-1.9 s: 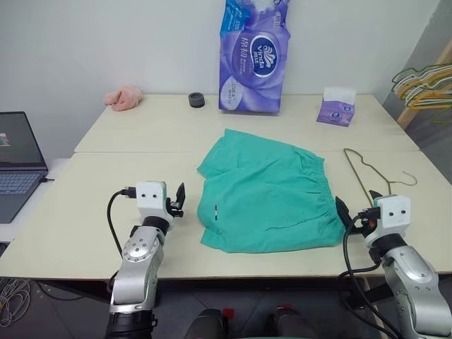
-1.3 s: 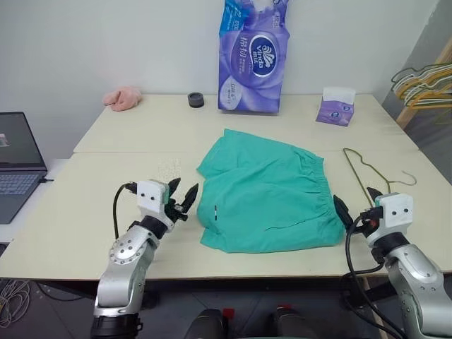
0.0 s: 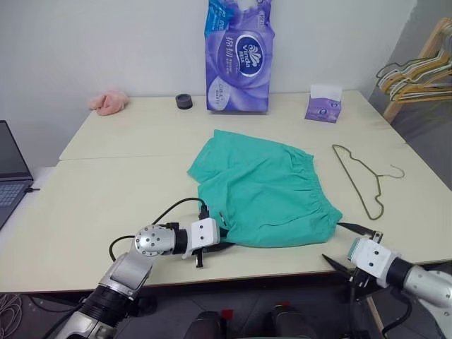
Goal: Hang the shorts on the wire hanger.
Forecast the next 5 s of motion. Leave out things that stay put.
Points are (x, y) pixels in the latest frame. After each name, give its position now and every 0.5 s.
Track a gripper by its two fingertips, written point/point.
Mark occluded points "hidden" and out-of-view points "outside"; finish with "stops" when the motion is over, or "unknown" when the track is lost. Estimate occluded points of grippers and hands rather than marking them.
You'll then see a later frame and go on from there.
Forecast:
green shorts: (259, 192) (259, 192) (256, 199) (254, 216) (253, 231) (253, 232) (250, 234) (247, 237) (246, 240) stops
olive green wire hanger: (364, 179) (363, 179) (362, 177) (362, 178) (363, 179) (363, 179) (358, 178) (352, 178) (345, 188) (321, 178) (292, 162)
left gripper: (232, 234)/(235, 244) (229, 236)/(231, 241) (221, 252)/(223, 259) (215, 276)/(215, 294) (213, 291)/(209, 326) (234, 246)/(237, 285) (243, 195)/(252, 228) (251, 190)/(259, 223) (254, 191)/(263, 224) (228, 179)/(239, 204) (194, 165)/(208, 180)
right gripper: (322, 254)/(337, 223) (319, 220)/(322, 209) (317, 222)/(314, 219) (322, 246)/(317, 237) (330, 266)/(323, 248) (366, 239)/(369, 203) (361, 205)/(381, 191) (362, 201)/(376, 196) (361, 211)/(367, 208) (347, 194)/(350, 191) (330, 171)/(331, 167)

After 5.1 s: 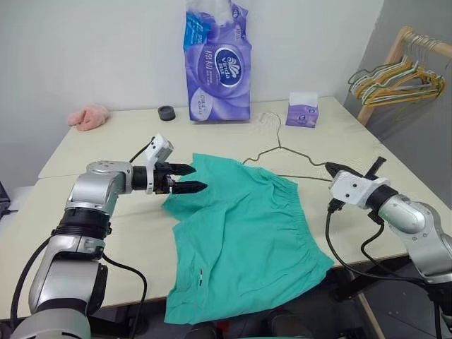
olive green wire hanger: (286, 157) (302, 131) (249, 162) (257, 168) (270, 168) (254, 184) (280, 186) (289, 189) stops
left gripper: (196, 170)/(208, 186) (202, 165)/(214, 179) (203, 181)/(210, 196) (199, 186)/(205, 202) (194, 185)/(200, 203) (203, 176)/(208, 198) (198, 177)/(203, 198) (216, 191)/(216, 218) (221, 192)/(221, 219) (226, 190)/(227, 219) (232, 189)/(233, 219)
right gripper: (325, 166)/(326, 162) (347, 142)/(349, 138) (299, 163)/(300, 159) (302, 169)/(304, 165) (312, 172)/(313, 169) (296, 189)/(297, 184) (321, 198)/(323, 194) (323, 225)/(331, 214) (320, 221)/(329, 208) (319, 212)/(326, 202) (319, 204)/(322, 197)

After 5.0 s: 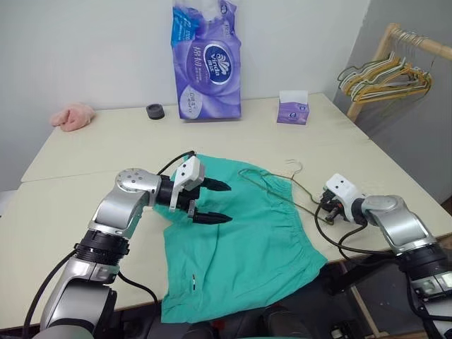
olive green wire hanger: (288, 190) (280, 180) (269, 179) (256, 175) (253, 172) (254, 172) (261, 182) (268, 192) (271, 201) (267, 207) (275, 199)
left gripper: (232, 189)/(233, 219) (212, 168)/(219, 190) (210, 174)/(215, 193) (215, 193)/(219, 213) (217, 206)/(219, 215) (217, 210)/(220, 215) (220, 210)/(222, 214) (223, 207)/(224, 211) (225, 210)/(226, 214) (225, 214)/(226, 219) (233, 198)/(233, 218)
right gripper: (319, 204)/(322, 197) (321, 184)/(323, 179) (316, 171)/(316, 167) (302, 164)/(302, 160) (300, 161)/(300, 157) (300, 161)/(300, 156) (301, 189)/(306, 173) (304, 217)/(313, 190) (304, 231)/(311, 208) (302, 230)/(305, 225) (309, 231)/(311, 226)

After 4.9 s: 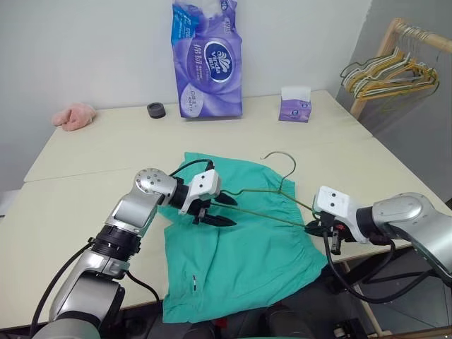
green shorts: (236, 239) (236, 239) (236, 239) (236, 239) (236, 239) (236, 238) (236, 238) (233, 238) (229, 237) (227, 240) (226, 241)
olive green wire hanger: (268, 201) (304, 194) (309, 201) (314, 208) (320, 215) (311, 206) (303, 198) (293, 187) (279, 179) (265, 185) (259, 192)
left gripper: (238, 204)/(237, 224) (213, 176)/(218, 193) (216, 180)/(222, 198) (220, 185)/(225, 202) (223, 189)/(227, 206) (224, 187)/(228, 204) (224, 185)/(229, 203) (223, 159)/(233, 180) (227, 133)/(236, 158) (236, 165)/(233, 194) (232, 192)/(232, 202)
right gripper: (304, 230)/(306, 225) (328, 236)/(331, 231) (335, 243)/(338, 238) (343, 250)/(345, 245) (352, 254)/(355, 249) (342, 243)/(345, 239) (332, 233)/(335, 229) (318, 221)/(320, 217) (303, 211)/(305, 207) (294, 213)/(296, 208) (292, 214)/(295, 209)

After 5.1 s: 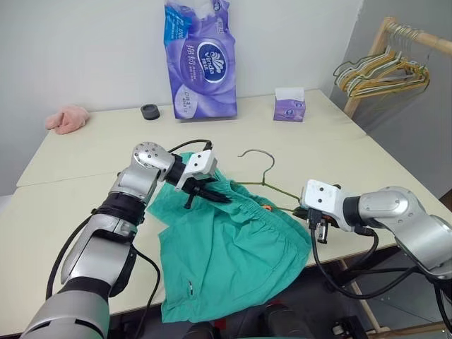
green shorts: (226, 242) (228, 244) (228, 244) (227, 245) (228, 247) (236, 247) (245, 245) (250, 240) (256, 236) stops
olive green wire hanger: (258, 193) (262, 198) (264, 201) (263, 198) (262, 195) (260, 194) (256, 198) (257, 201) (258, 203) (260, 207) (261, 207)
left gripper: (230, 198)/(232, 202) (232, 204)/(234, 208) (232, 206)/(234, 210) (231, 205)/(233, 208) (231, 202)/(233, 206) (229, 202)/(230, 205) (223, 206)/(225, 209) (227, 207)/(229, 209) (231, 207)/(232, 210) (232, 208)/(234, 211) (236, 209)/(237, 212)
right gripper: (292, 215)/(295, 210) (296, 220)/(296, 208) (341, 242)/(357, 218) (299, 263)/(320, 249) (296, 255)/(311, 248) (318, 234)/(321, 231) (323, 224)/(326, 221) (304, 213)/(308, 209) (286, 202)/(291, 198) (297, 234)/(305, 206) (301, 232)/(314, 203)

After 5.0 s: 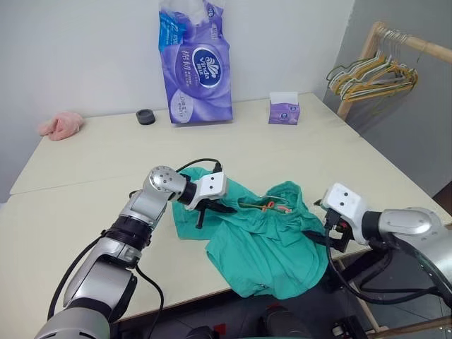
green shorts: (256, 235) (257, 235) (256, 237) (263, 239) (270, 242) (274, 244) (275, 243) (276, 241) (302, 237) (362, 228) (422, 219)
olive green wire hanger: (261, 207) (263, 208) (262, 208) (272, 207) (280, 210) (288, 212) (295, 207) (302, 203) (345, 202) (408, 198) hidden
left gripper: (236, 209)/(237, 212) (235, 207)/(237, 210) (230, 208)/(232, 211) (227, 194)/(230, 213) (222, 200)/(224, 214) (220, 197)/(221, 203) (221, 184)/(225, 195) (223, 171)/(229, 186) (246, 169)/(252, 188) (282, 174)/(284, 199) (318, 181)/(319, 209)
right gripper: (301, 232)/(314, 203) (291, 235)/(302, 220) (289, 230)/(292, 227) (301, 234)/(304, 231) (310, 238)/(313, 235) (317, 242)/(320, 239) (320, 240)/(322, 237) (323, 238)/(325, 235) (355, 240)/(357, 237) (404, 237)/(406, 234) outside

